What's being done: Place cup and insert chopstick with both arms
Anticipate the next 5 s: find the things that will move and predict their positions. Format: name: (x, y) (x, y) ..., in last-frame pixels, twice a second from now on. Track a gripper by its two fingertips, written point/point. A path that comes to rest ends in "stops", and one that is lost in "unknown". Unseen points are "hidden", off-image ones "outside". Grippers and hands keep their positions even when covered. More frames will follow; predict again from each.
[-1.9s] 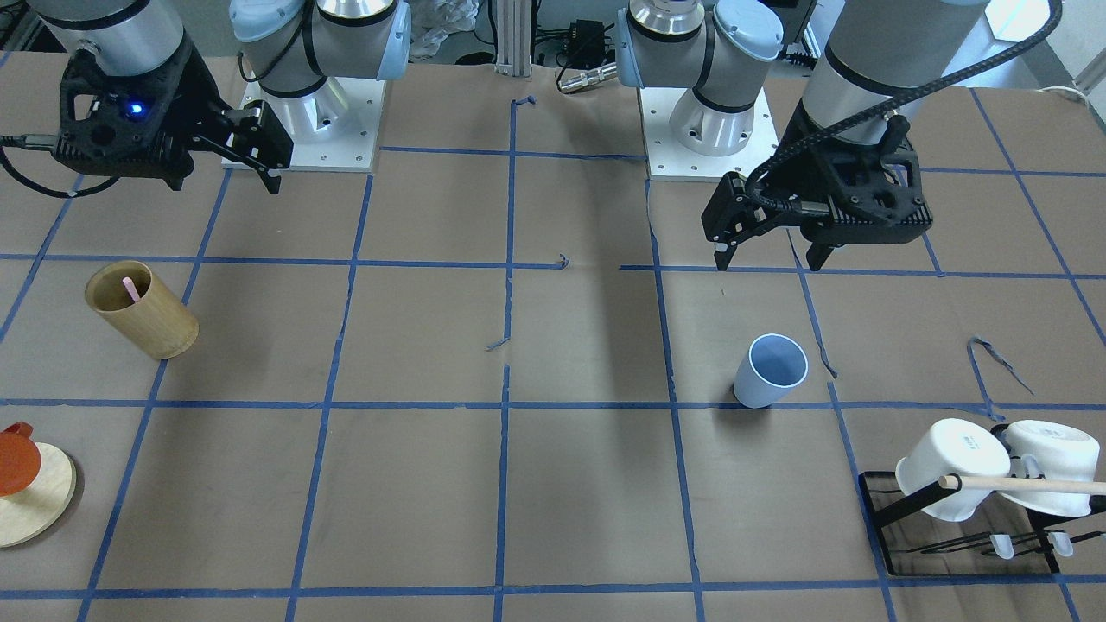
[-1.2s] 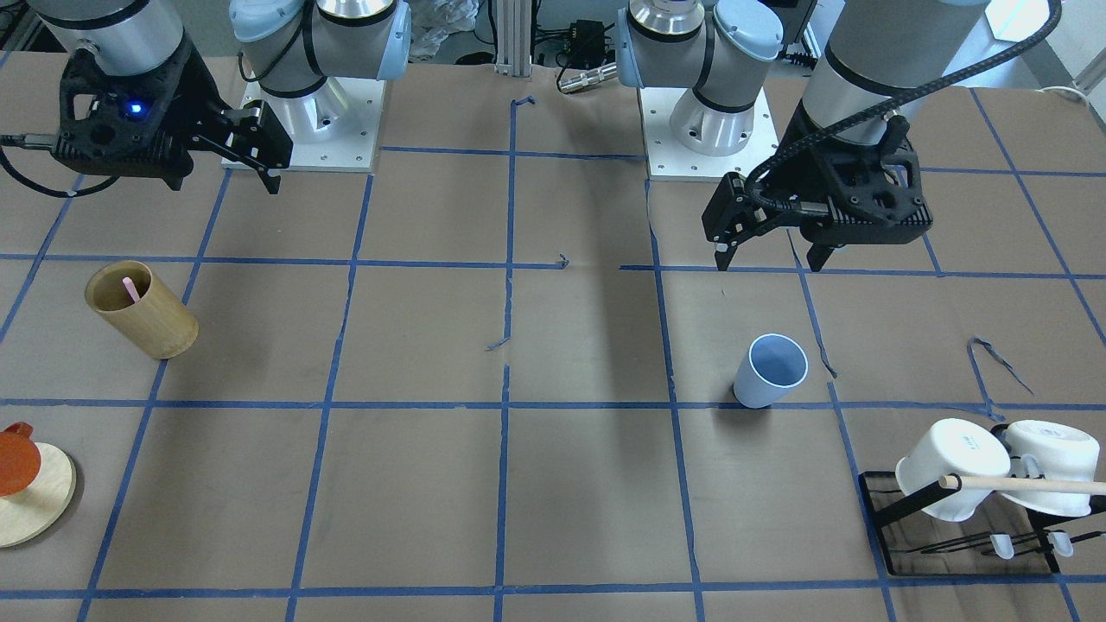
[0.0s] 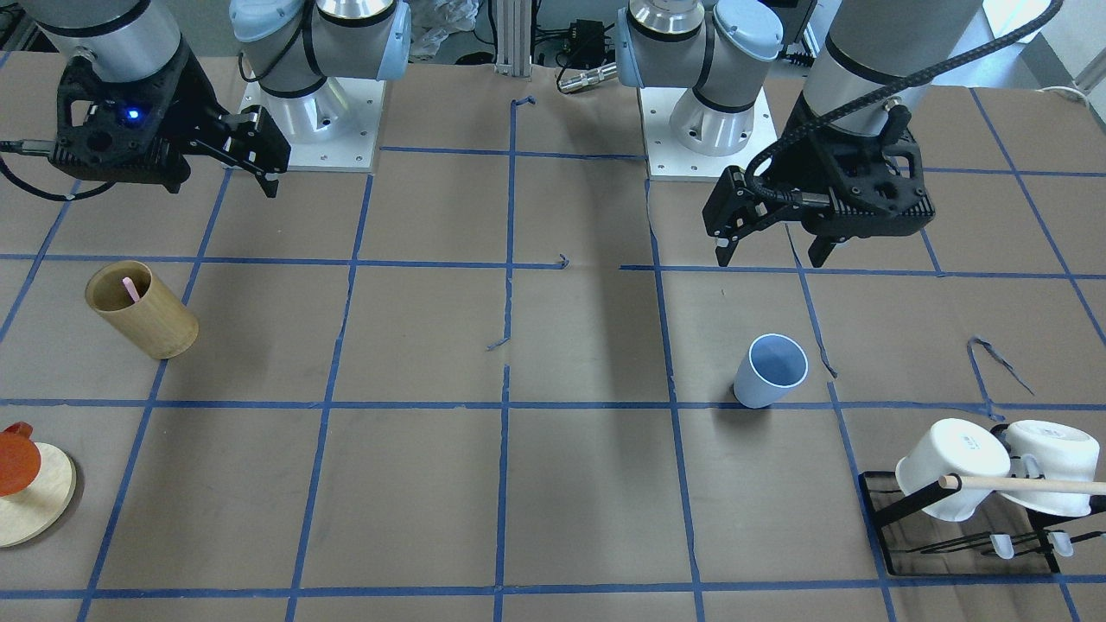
light blue cup: (771, 370) (771, 370) (771, 370) (771, 370) (771, 370) (749, 368) (692, 363) (636, 364) (581, 368) (525, 372) (513, 372)
pink chopstick: (145, 311) (145, 311) (145, 311) (145, 311) (145, 311) (145, 311) hidden hidden hidden (168, 244) (150, 232)
bamboo holder cup: (142, 309) (142, 309) (142, 309) (142, 309) (142, 309) (142, 309) (142, 309) (156, 297) (179, 278) (202, 259) (207, 254)
robot's left gripper: (808, 262)/(725, 262) (827, 286)/(746, 282) (870, 326)/(802, 325) (858, 362)/(796, 366) (836, 367)/(785, 369) (804, 369)/(796, 369) (760, 363)/(757, 363) (612, 349)/(608, 349) (548, 350)/(544, 350) (538, 354)/(533, 354) (552, 357)/(509, 359)
robot's right gripper: (272, 190)/(183, 185) (262, 194)/(174, 189) (181, 213)/(98, 198) (151, 249)/(71, 229) (164, 281)/(86, 263) (161, 290)/(99, 275) (156, 293)/(134, 288) (150, 292)/(128, 287) (141, 283)/(131, 281) (125, 265)/(117, 263) (103, 250)/(95, 249)

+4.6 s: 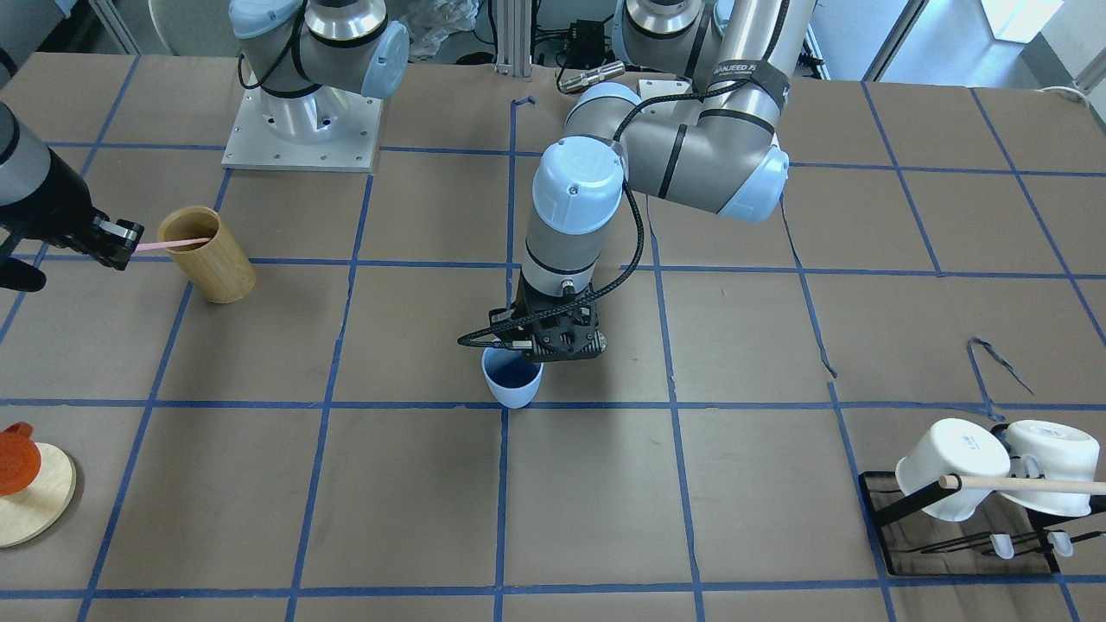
pink chopstick: (168, 244) (144, 229) (120, 214) (174, 232) (264, 265) (359, 297) (484, 312) (511, 325) (508, 331) (504, 337) (500, 345)
robot's left gripper: (539, 354)/(531, 354) (558, 358)/(504, 360) (663, 348)/(581, 349) (816, 338)/(726, 332) (861, 300)/(772, 299) (822, 279)/(737, 284) (818, 275)/(734, 281) stops
robot's right gripper: (118, 259)/(109, 257) (100, 249)/(91, 248) (73, 228)/(64, 226) (41, 222)/(31, 220) (168, 252)/(157, 251) (375, 265)/(364, 265) (472, 277)/(462, 277) (499, 293)/(489, 293) (487, 312)/(478, 311) stops

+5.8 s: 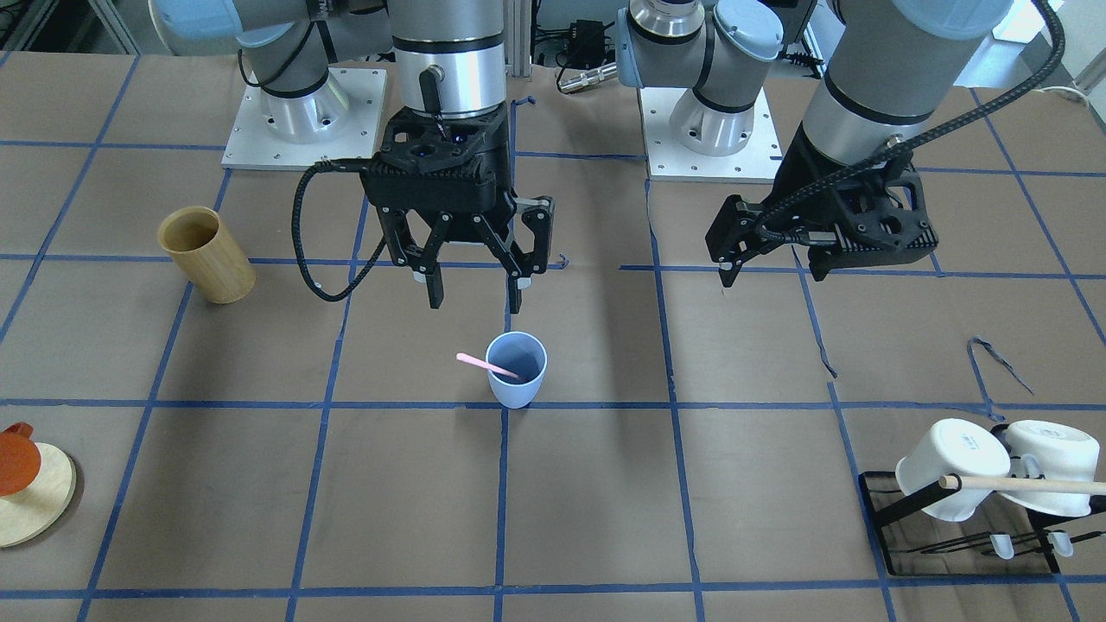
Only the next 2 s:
robot's right gripper: (502, 304)/(425, 297) (407, 284)/(312, 269) (314, 250)/(215, 251) (303, 225)/(207, 234) (282, 214)/(187, 219)

